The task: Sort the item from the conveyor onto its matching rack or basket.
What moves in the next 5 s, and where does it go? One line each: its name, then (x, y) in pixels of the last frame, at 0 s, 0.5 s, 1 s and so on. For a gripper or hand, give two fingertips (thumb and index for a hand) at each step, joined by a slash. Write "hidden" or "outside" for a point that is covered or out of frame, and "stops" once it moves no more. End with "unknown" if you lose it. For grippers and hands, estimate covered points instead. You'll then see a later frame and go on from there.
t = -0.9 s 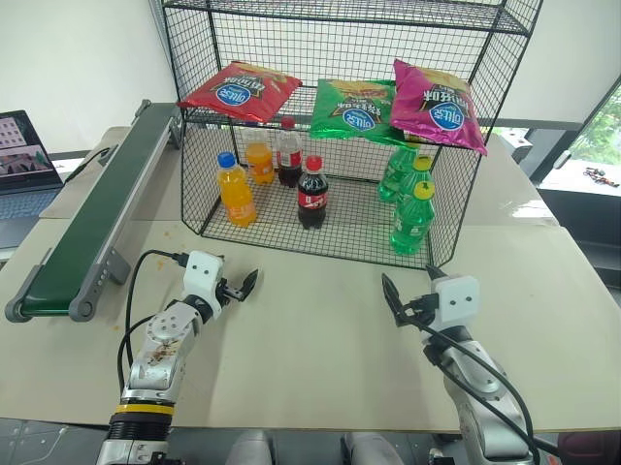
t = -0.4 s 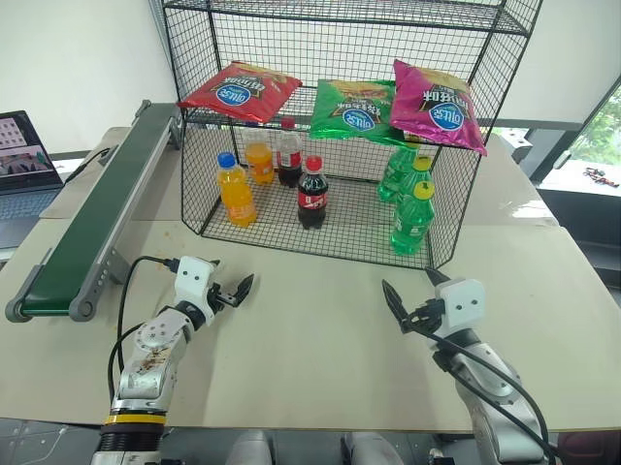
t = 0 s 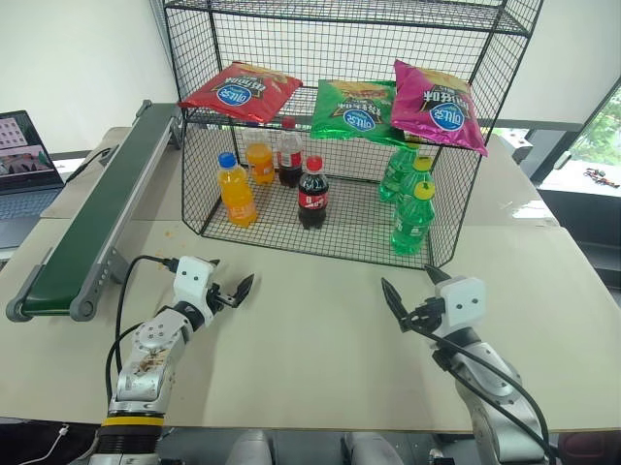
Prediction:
red chip bag: (242, 91) (235, 87) (126, 83) (133, 110) (118, 142) (106, 167) (90, 196) (66, 234) (47, 269) (35, 286) (115, 128)
left gripper: (220, 260)/(254, 273) (220, 256)/(254, 272) (219, 257)/(253, 273) (218, 258)/(252, 272) (159, 248)/(191, 247) (33, 272)/(54, 279) (2, 306)/(15, 332) (10, 299)/(32, 329) (4, 310)/(21, 324) (8, 306)/(15, 311) (126, 120)/(132, 127)
right gripper: (381, 277)/(425, 265) (380, 275)/(423, 262) (378, 274)/(421, 260) (377, 271)/(420, 258) (356, 255)/(395, 230) (295, 259)/(316, 210) (267, 282)/(271, 215) (269, 286)/(269, 218) (267, 283)/(269, 215) (266, 278)/(271, 213) (290, 220)/(316, 166)
human hand: outside (215, 74)/(222, 91) (109, 71)/(117, 86) (117, 111)/(125, 123) outside outside outside outside outside outside outside

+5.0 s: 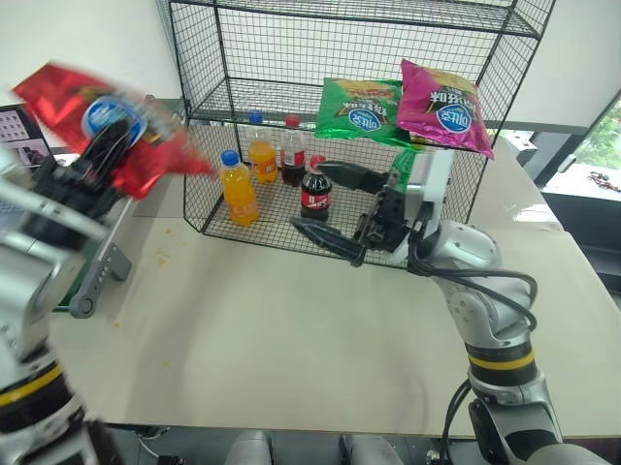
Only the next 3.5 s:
red chip bag: (115, 128) (248, 79) (231, 84) (252, 97) (264, 88) stops
left gripper: (126, 120)/(132, 127) (249, 67)/(254, 75) (224, 75)/(226, 82) (241, 94)/(242, 103) (244, 86)/(252, 103) (229, 143)/(249, 153) (213, 200)/(246, 203) (206, 248)/(240, 261)
right gripper: (290, 220)/(316, 166) (311, 171)/(360, 124) (315, 165)/(365, 119) (307, 158)/(357, 109) (312, 157)/(363, 114) (322, 193)/(368, 158) (332, 230)/(373, 203) (349, 263)/(389, 243)

